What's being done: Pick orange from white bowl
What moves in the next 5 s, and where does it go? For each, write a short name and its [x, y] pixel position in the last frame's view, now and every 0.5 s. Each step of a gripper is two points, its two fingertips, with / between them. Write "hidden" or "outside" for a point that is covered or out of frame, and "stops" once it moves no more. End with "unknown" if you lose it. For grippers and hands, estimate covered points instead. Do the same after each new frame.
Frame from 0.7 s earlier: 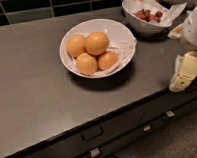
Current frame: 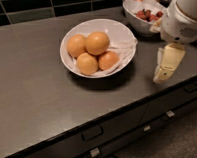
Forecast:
robot gripper: [158, 81]/[151, 30] [144, 74]/[134, 24] [136, 67]/[126, 18] [130, 59]/[119, 13] [120, 53]/[109, 10] [112, 49]/[101, 9] [106, 50]/[95, 13] [102, 52]/[93, 21] [101, 55]/[92, 27] [102, 59]/[93, 32] [100, 58]/[91, 32]

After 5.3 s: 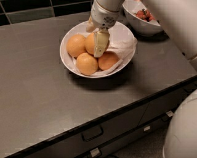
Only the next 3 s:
robot gripper: [97, 56]/[88, 31] [97, 56]/[88, 31] [97, 56]/[90, 33] [97, 56]/[91, 35] [97, 56]/[91, 36] [97, 56]/[90, 36] [96, 56]/[88, 35]

